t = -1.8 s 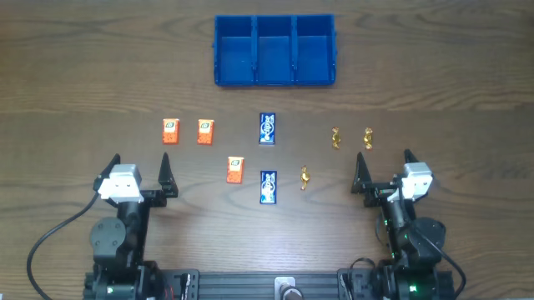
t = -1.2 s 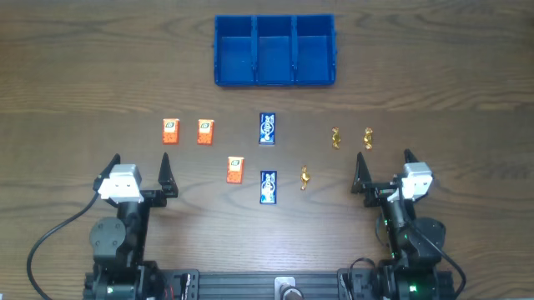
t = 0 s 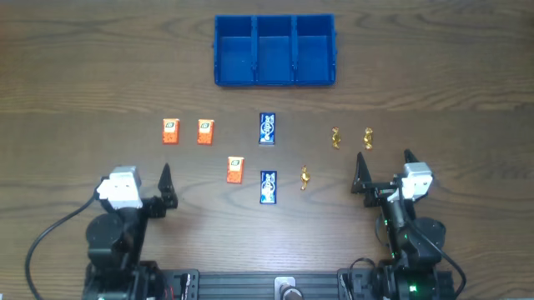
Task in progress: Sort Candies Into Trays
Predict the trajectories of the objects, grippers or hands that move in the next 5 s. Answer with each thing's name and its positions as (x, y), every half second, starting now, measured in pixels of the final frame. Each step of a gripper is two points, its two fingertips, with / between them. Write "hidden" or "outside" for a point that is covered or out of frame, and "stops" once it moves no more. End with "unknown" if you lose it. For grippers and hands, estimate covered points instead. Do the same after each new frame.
orange Tic Tac box: (170, 131) (170, 131) (170, 131) (170, 131) hidden hidden hidden hidden hidden (234, 59) (234, 59)
robot's left gripper: (127, 160)/(171, 162) (104, 127)/(157, 131) (158, 126)/(198, 127) (154, 131)/(190, 129) (158, 132)/(189, 130) (163, 127)/(184, 125) (168, 125)/(180, 124) (190, 74)/(203, 74) (237, 36)/(251, 38) (226, 37)/(246, 38) (218, 60)/(244, 63)

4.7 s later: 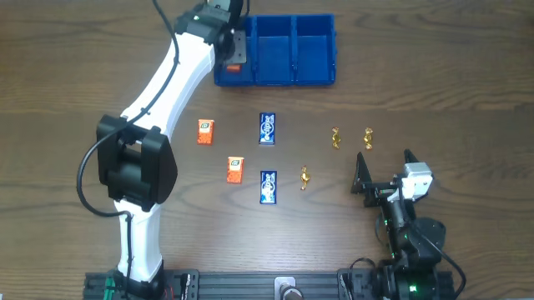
orange Tic Tac box: (205, 132) (205, 132) (205, 132) (205, 132) (205, 132) hidden hidden (247, 67) stops
robot's left gripper: (224, 44)/(245, 45) (205, 86)/(232, 88) (198, 122)/(223, 122) (204, 127)/(222, 126) (207, 126)/(219, 126) (222, 23)/(237, 22) (233, 42)/(247, 42) (226, 45)/(252, 46) (240, 114)/(274, 118) (225, 168)/(253, 169) (232, 170)/(251, 171)

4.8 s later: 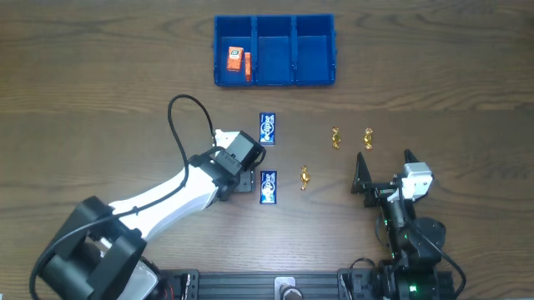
robot's left gripper: (228, 171)/(254, 171) (238, 169)/(249, 169) (238, 134)/(251, 134) (228, 31)/(242, 30) (227, 41)/(244, 40) (212, 27)/(249, 25) (40, 58)/(115, 59) (94, 143)/(150, 149) (124, 139)/(172, 147) (138, 148)/(182, 155) (138, 148)/(181, 155)

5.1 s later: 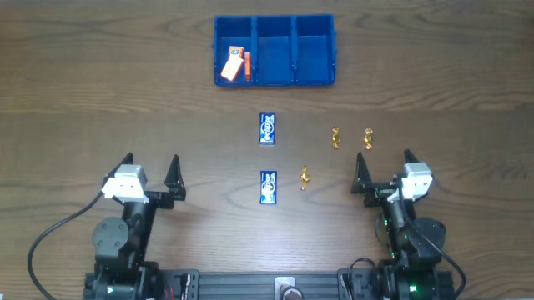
robot's right gripper: (361, 154)/(404, 150) (364, 149)/(408, 145) (380, 148)/(433, 136) (328, 114)/(371, 104) (253, 160)/(297, 156) (243, 175)/(284, 173) (252, 187)/(291, 188) (250, 195)/(288, 193) (249, 193)/(284, 192) (258, 192)/(277, 191) (261, 191)/(274, 191)

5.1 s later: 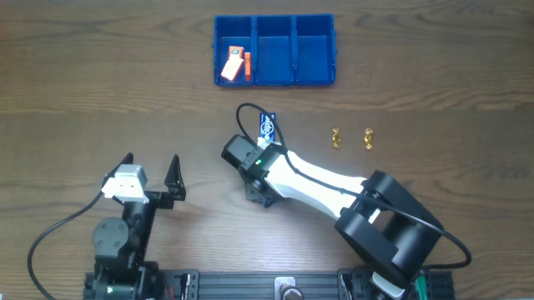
blue Eclipse packet: (266, 186) hidden hidden hidden hidden hidden hidden hidden (275, 64) stops
robot's right gripper: (263, 191)/(275, 191) (267, 86)/(282, 87) (273, 34)/(287, 34) (274, 33)/(287, 33) (261, 39)/(287, 38) (255, 83)/(287, 79) (256, 137)/(284, 136) (253, 134)/(278, 134) (262, 136)/(271, 136) (260, 96)/(272, 96) (279, 10)/(292, 11)

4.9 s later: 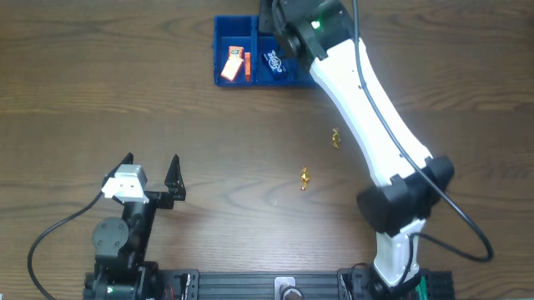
robot's right gripper: (278, 3)/(292, 5) (272, 36)/(284, 36) (270, 36)/(284, 36) (260, 43)/(299, 43) (279, 101)/(324, 100) (289, 176)/(326, 177) (288, 177)/(319, 178) (293, 177)/(316, 178) (301, 177)/(307, 177) (303, 160)/(308, 160) (321, 21)/(327, 21)

